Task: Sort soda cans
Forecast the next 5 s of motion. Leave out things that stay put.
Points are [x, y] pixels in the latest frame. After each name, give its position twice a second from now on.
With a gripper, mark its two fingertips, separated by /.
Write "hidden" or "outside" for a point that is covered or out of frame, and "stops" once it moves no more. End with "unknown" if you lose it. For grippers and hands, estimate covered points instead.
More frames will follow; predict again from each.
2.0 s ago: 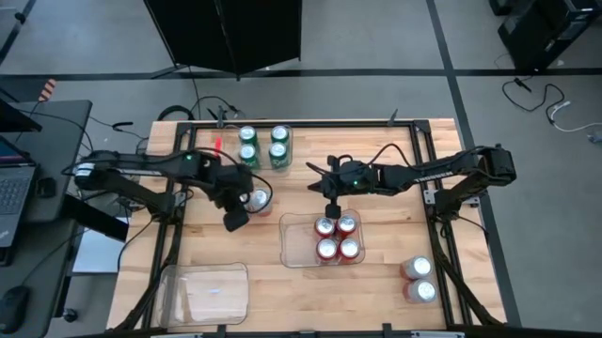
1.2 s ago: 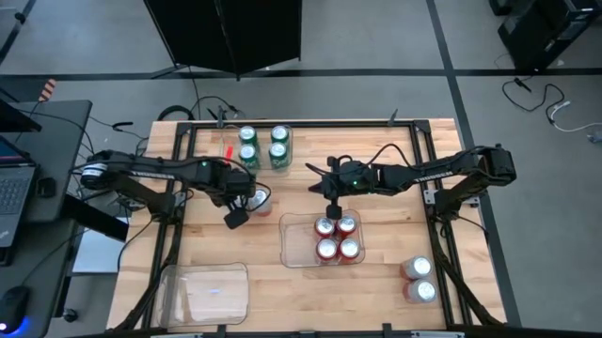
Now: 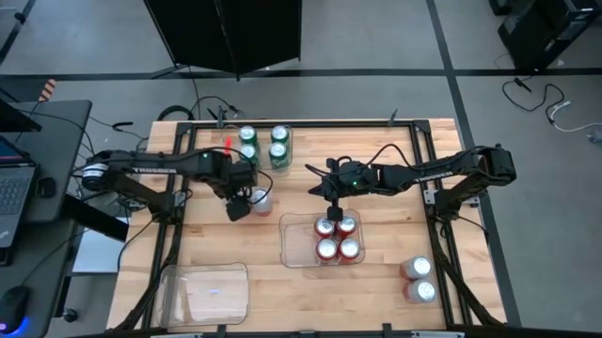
silver and red soda can: [236, 198] [230, 207] [203, 271] hidden hidden hidden hidden hidden hidden [214, 213] [214, 213]
clear plastic tray: [203, 295] [203, 295] [203, 295] [203, 293] [217, 230] [219, 228] stops
robot's left gripper: [234, 191]/[240, 204] [221, 199]/[226, 213] [193, 253]/[200, 268] [195, 266]/[204, 280] [208, 224]/[217, 236] [217, 219]/[226, 231] [211, 208]/[221, 219] [209, 207]/[221, 220] [207, 201]/[221, 219] [219, 188]/[233, 205] [257, 178]/[264, 186]

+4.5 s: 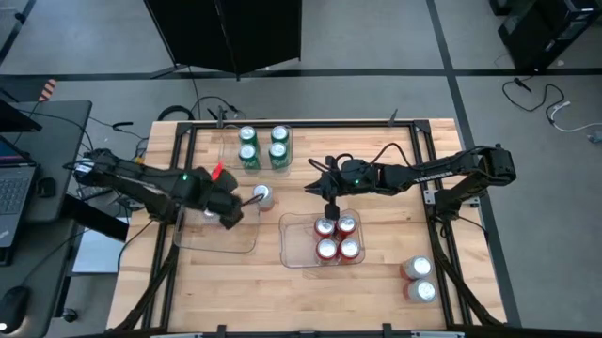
silver and red soda can: [263, 198] [263, 198] [263, 198] [263, 198] [264, 194] [264, 183] hidden hidden hidden hidden hidden
robot's left gripper: [219, 188]/[233, 205] [257, 178]/[264, 186] [257, 181]/[270, 197] [255, 181]/[268, 199] [259, 185]/[267, 199] [256, 170]/[262, 188] [232, 201]/[239, 218] [205, 226]/[219, 239] [202, 231]/[216, 242] [202, 233]/[216, 245] [203, 232]/[220, 247]

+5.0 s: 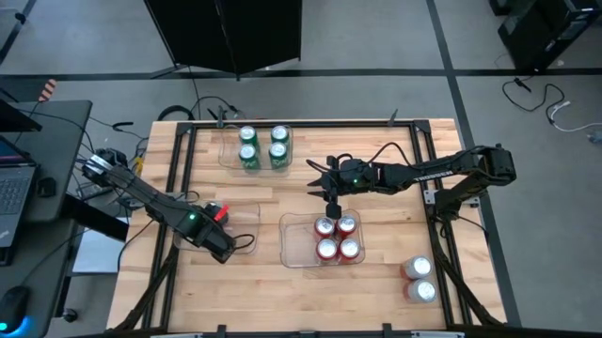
robot's left gripper: [203, 232]/[220, 247] [199, 229]/[215, 244] [194, 229]/[212, 246] [208, 224]/[222, 243] [269, 213]/[273, 235] [288, 199]/[291, 221] [288, 199]/[291, 221] [288, 199]/[291, 221] [284, 199]/[287, 214] [274, 207]/[274, 207] [243, 191]/[243, 191]
robot's right gripper: [308, 193]/[308, 187] [307, 193]/[307, 186] [307, 192]/[307, 186] [309, 192]/[309, 184] [334, 201]/[334, 200] [370, 240]/[371, 230] [409, 260]/[414, 245] [418, 275]/[427, 253] [414, 275]/[424, 255] [415, 268]/[421, 255] [407, 256]/[412, 242]

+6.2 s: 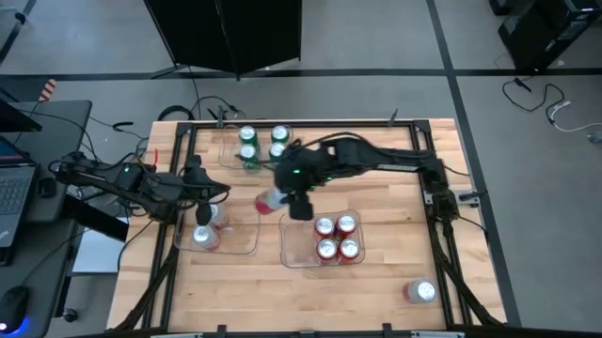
silver and red soda can: [217, 216] [217, 216] [226, 214] [228, 214] [236, 213] hidden hidden hidden hidden [239, 210] [239, 210]
silver and red soda can: [206, 238] [206, 238] [216, 237] [217, 237] [226, 233] [229, 232] [229, 232] hidden hidden hidden hidden
silver and red soda can: [272, 200] [253, 206] [269, 209] [253, 207] [271, 209] [269, 209] [268, 212] [266, 214] [264, 219] [265, 230] [269, 231]
clear plastic tray: [217, 226] [217, 226] [229, 225] [230, 225] [240, 222] stops
robot's left gripper: [230, 187]/[230, 187] [230, 181]/[230, 181] [230, 180]/[230, 180] [231, 180]/[231, 180] [240, 190]/[240, 190] [257, 207]/[257, 207] [263, 209]/[263, 209] [264, 213]/[264, 213] [253, 240]/[253, 240] [246, 250]/[246, 250] [252, 248]/[252, 248]
robot's right gripper: [283, 200]/[283, 184] [262, 206]/[260, 191] [284, 208]/[282, 196] [270, 205]/[267, 192] [289, 206]/[287, 194] [285, 206]/[283, 194] [278, 206]/[277, 197] [276, 210]/[275, 204] [281, 220]/[279, 213] [276, 193]/[276, 192] [278, 186]/[278, 186]

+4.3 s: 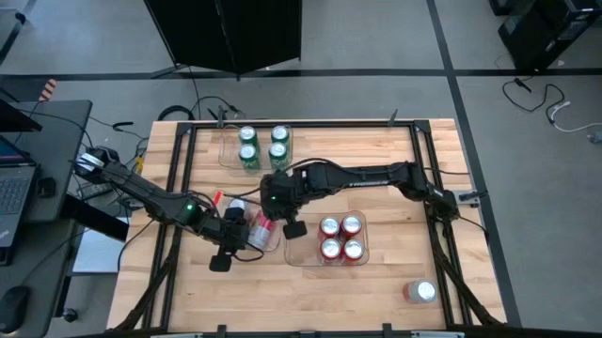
robot's left gripper: [244, 248]/[244, 248] [248, 252]/[248, 252] [252, 244]/[252, 244] [256, 243]/[256, 243] [259, 250]/[259, 250] [256, 240]/[256, 240] [259, 230]/[259, 230] [263, 217]/[263, 217] [262, 216]/[262, 216] [265, 215]/[265, 215] [257, 212]/[257, 212]
robot's right gripper: [275, 215]/[275, 213] [280, 186]/[280, 186] [277, 186]/[277, 186] [275, 186]/[275, 186] [274, 185]/[274, 185] [274, 185]/[274, 185] [274, 185]/[274, 185] [274, 184]/[274, 184] [278, 183]/[278, 183] [304, 151]/[304, 151] [318, 127]/[318, 127]

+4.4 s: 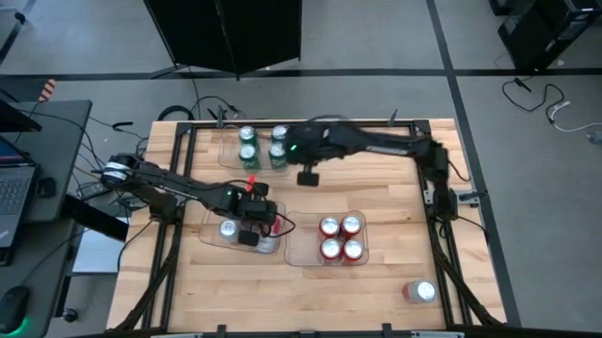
silver and red soda can: [270, 234] [268, 233] [267, 232] [265, 232] [259, 230] [258, 231] [260, 231] [261, 229] [262, 224] [263, 219] [263, 217]
robot's left gripper: [265, 215]/[265, 215] [260, 212]/[260, 212] [250, 207]/[250, 207] [257, 219]/[257, 219] [245, 213]/[245, 213] [248, 225]/[248, 225] [244, 244]/[244, 244] [242, 245]/[242, 245] [244, 241]/[244, 241] [245, 232]/[245, 232] [248, 224]/[248, 224]
robot's right gripper: [299, 159]/[299, 159] [317, 128]/[317, 128] [319, 135]/[319, 135] [317, 142]/[317, 142] [316, 141]/[316, 141] [303, 168]/[303, 168] [292, 177]/[292, 177] [289, 183]/[289, 183] [281, 201]/[281, 201] [280, 203]/[280, 203] [281, 206]/[281, 206]

